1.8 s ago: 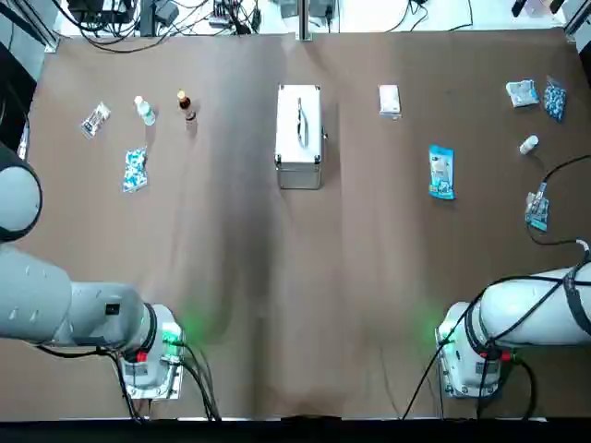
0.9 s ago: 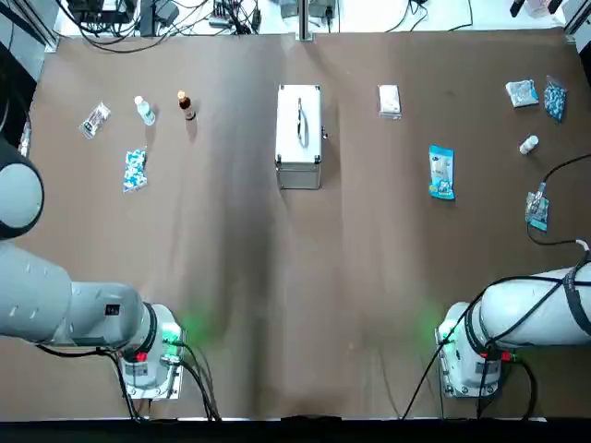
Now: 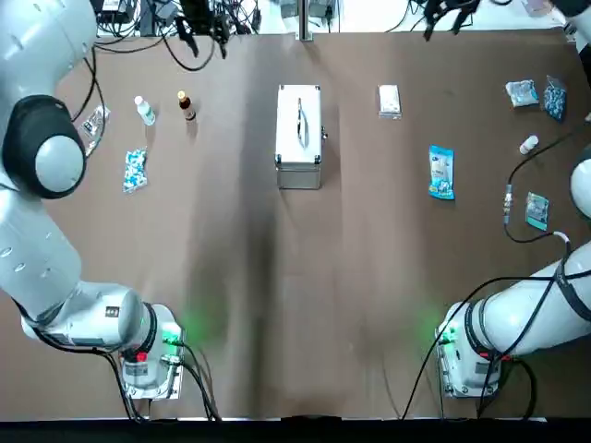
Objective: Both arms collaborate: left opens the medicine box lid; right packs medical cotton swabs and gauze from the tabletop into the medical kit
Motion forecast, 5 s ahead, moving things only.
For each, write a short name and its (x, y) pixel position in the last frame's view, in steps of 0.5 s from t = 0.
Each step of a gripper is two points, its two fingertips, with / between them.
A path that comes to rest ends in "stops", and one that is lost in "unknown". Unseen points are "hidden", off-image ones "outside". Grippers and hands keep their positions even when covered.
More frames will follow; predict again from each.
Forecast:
silver medicine box lid: (298, 125) (298, 125) (298, 125) (298, 125) (298, 125) (298, 125) (298, 125) (298, 125) (298, 123) (295, 119) (288, 113)
left gripper: (196, 55)/(224, 57) (240, 77)/(269, 74) (260, 88)/(287, 82) (274, 97)/(301, 88) (283, 104)/(305, 97) (290, 111)/(306, 107) (295, 114)/(305, 111) (296, 112)/(302, 110) (295, 110)/(300, 108) (289, 106)/(294, 104) (278, 99)/(283, 97)
right gripper: (427, 39)/(454, 33) (399, 60)/(421, 48) (385, 74)/(396, 59) (376, 82)/(379, 63) (361, 102)/(361, 81) (345, 125)/(342, 103) (332, 140)/(328, 120) (327, 143)/(324, 129) (326, 139)/(323, 132) stops

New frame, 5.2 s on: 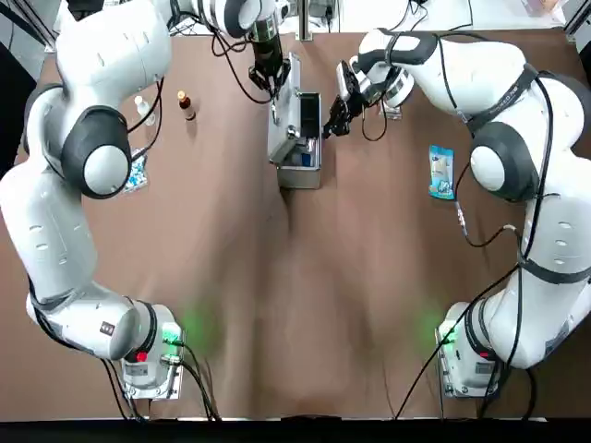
silver medicine box lid: (284, 111) (276, 108) (273, 108) (269, 108) (263, 110) stops
left gripper: (272, 96)/(277, 94) (263, 97)/(267, 95) (257, 97)/(261, 95) (249, 99)/(255, 98) (229, 88)/(247, 86) (205, 71)/(232, 66) (170, 40)/(200, 36) (139, 20)/(173, 18) outside outside outside
right gripper: (325, 138)/(324, 132) (325, 138)/(324, 132) (325, 138)/(324, 132) (325, 138)/(324, 132) (325, 138)/(324, 132) (325, 138)/(324, 130) (330, 136)/(327, 117) (349, 112)/(344, 89) (382, 71)/(378, 53) (410, 54)/(411, 38) (438, 41)/(444, 27)

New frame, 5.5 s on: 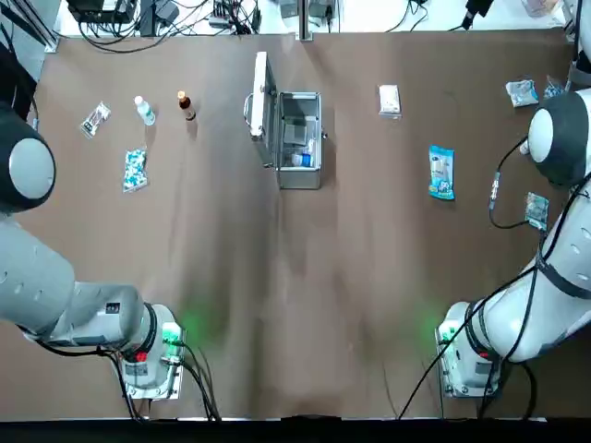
blue cotton swab packet: (441, 172) (441, 172) (441, 172) (441, 172) (441, 172) (441, 172) (441, 172) (441, 172) (441, 174) (438, 173) (410, 124)
right gripper: (464, 29)/(475, 17) (474, 20)/(499, 15) (500, 5)/(535, 0) (486, 30)/(517, 27) (465, 66)/(496, 66) (446, 118)/(471, 119) (436, 151)/(459, 152) (434, 170)/(454, 171) (433, 179)/(450, 180) (434, 177)/(442, 178) (407, 123)/(414, 125)

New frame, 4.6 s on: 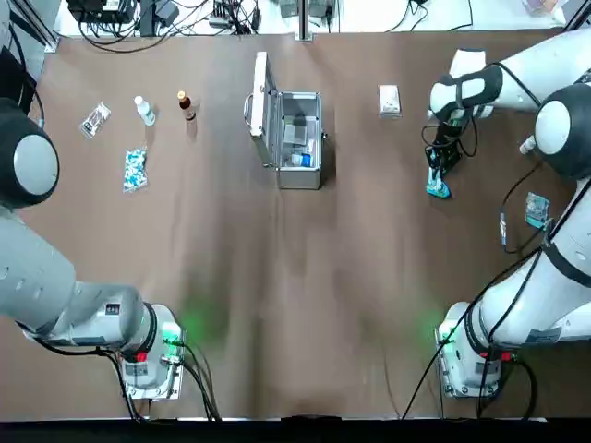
blue cotton swab packet: (437, 173) (402, 115) (350, 93) (321, 116) (312, 130) (306, 134) (301, 138) stops
right gripper: (434, 176)/(440, 177) (399, 113)/(406, 115) (349, 90)/(356, 91) (319, 111)/(325, 113) (313, 118)/(321, 121) (314, 108)/(327, 113) (315, 98)/(334, 105) (333, 86)/(355, 91) (370, 71)/(393, 72) (380, 83)/(403, 83) (381, 93)/(404, 92)

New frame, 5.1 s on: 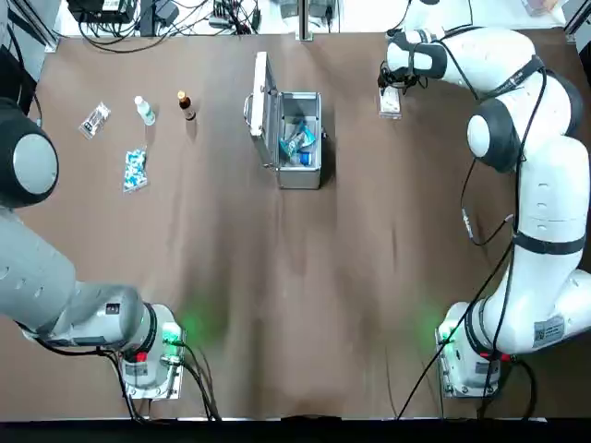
white gauze packet: (390, 102) (390, 102) (390, 102) (388, 101) (360, 96) (332, 91) (302, 104) (297, 113) (297, 117) (296, 124) (295, 127)
right gripper: (381, 95)/(404, 94) (380, 99)/(403, 98) (381, 100)/(400, 100) (381, 99)/(393, 98) (355, 91)/(367, 92) (328, 84)/(340, 86) (298, 96)/(311, 100) (287, 105)/(308, 111) (301, 92)/(328, 99) (333, 68)/(360, 74) outside

